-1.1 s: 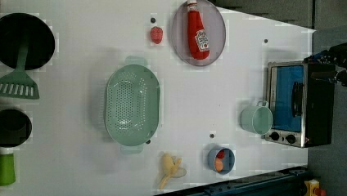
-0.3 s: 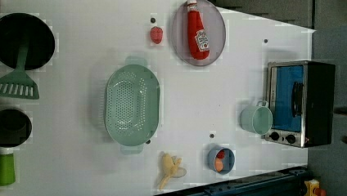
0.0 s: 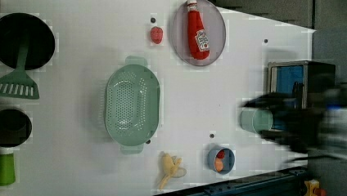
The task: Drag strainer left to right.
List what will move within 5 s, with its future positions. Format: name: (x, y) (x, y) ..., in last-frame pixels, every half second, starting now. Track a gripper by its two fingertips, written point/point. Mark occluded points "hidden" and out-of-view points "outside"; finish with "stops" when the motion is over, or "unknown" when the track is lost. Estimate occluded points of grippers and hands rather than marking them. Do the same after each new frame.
green oval strainer: (133, 105) (133, 105) (134, 105) (144, 105) (153, 105) (153, 105) (164, 102) (178, 100) (196, 99) (209, 99) (217, 98)
black robot gripper: (241, 105)/(259, 133) (161, 117)/(174, 148) (141, 114)/(150, 143) (147, 102)/(152, 129) (152, 92)/(155, 117) (156, 95)/(159, 120) (170, 95)/(173, 120) (185, 93)/(187, 117) (200, 93)/(202, 116) (212, 93)/(215, 115) (222, 92)/(225, 113)

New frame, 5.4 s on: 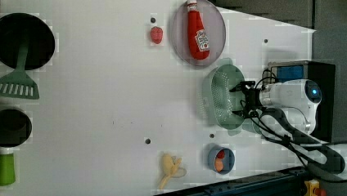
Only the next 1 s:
green oval strainer: (224, 97) (234, 97) (235, 99)
black robot gripper: (229, 91)/(232, 112) (239, 94)/(241, 115) (253, 98)/(264, 119)

